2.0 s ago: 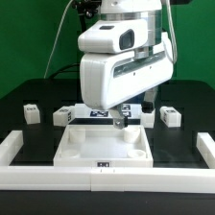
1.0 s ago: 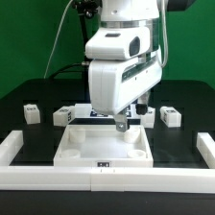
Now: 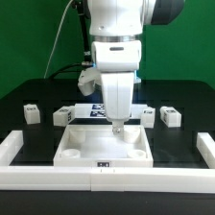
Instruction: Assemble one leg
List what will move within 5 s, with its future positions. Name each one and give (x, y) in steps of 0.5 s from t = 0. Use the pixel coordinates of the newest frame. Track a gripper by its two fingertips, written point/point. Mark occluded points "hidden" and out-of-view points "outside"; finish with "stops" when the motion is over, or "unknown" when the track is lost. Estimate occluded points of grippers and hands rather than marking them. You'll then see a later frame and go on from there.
white square tabletop: (104, 147) (104, 147) (104, 147) (104, 147) (104, 148) (108, 148) (114, 149) (146, 150) (163, 151) stops
gripper: (117, 131)/(117, 118) (116, 134)/(112, 119) (118, 136)/(113, 123) (115, 140)/(111, 126) (114, 138)/(112, 132) (113, 136)/(112, 134) (122, 136)/(122, 134) (160, 138)/(160, 137) (165, 138)/(164, 137) (166, 144)/(163, 131) (167, 140)/(164, 126)

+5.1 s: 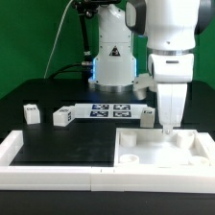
white table leg with tags: hidden (170, 116) (170, 116) (170, 116) (170, 116) (170, 116) (170, 116) (170, 116) (170, 116) (171, 116) (175, 116)
gripper: (167, 133)/(165, 120) (166, 115)/(167, 105) (160, 115)/(174, 106) (160, 113)/(187, 109) (163, 112)/(193, 110) (166, 110)/(195, 108) (164, 110)/(192, 108) (161, 110)/(187, 106) (163, 112)/(188, 110) (165, 116)/(185, 114) (171, 115)/(183, 114)

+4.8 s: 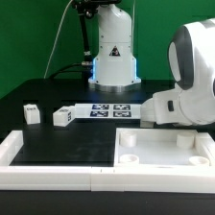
white table leg with tags: (175, 116) (175, 116) (177, 104) (178, 93) (181, 86) (183, 83) (185, 83) (182, 83) (183, 83) (195, 94) (200, 106)
gripper: (171, 115)/(182, 114) (171, 115)/(182, 114) (171, 97)/(183, 96) (172, 92)/(184, 91) (175, 87)/(188, 86) (178, 81)/(192, 80) (179, 83)/(193, 82) (173, 79)/(190, 77) (174, 81)/(191, 78) (186, 91)/(203, 89) (191, 103)/(208, 101)

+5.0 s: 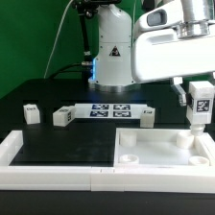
white table leg with tags: (200, 106) (200, 110) (201, 127) (202, 133) (203, 138) (203, 141) stops
gripper: (191, 103)/(208, 101) (191, 108)/(208, 106) (192, 126)/(210, 124) (192, 135)/(210, 133) (192, 139)/(210, 137) (184, 141)/outside (182, 140)/outside (180, 131)/outside (185, 131)/outside (182, 134)/outside (193, 133)/(211, 130)

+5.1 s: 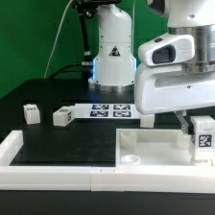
gripper: (193, 133)/(211, 130) (194, 131)/(212, 132) (201, 130)/(213, 134) (195, 128)/outside (182, 138)/outside (190, 136)/outside (196, 135)/(213, 134) (195, 135)/(213, 135) (197, 135)/(213, 138) (195, 133)/outside (187, 134)/outside

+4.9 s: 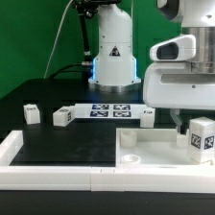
gripper: (188, 133)/outside (186, 136)/outside (190, 137)/outside (196, 136)/(212, 133) (193, 135)/(212, 135) (193, 134)/(209, 137) (185, 132)/outside (182, 134)/outside (182, 138)/outside (191, 136)/(209, 134) (192, 135)/(211, 137)

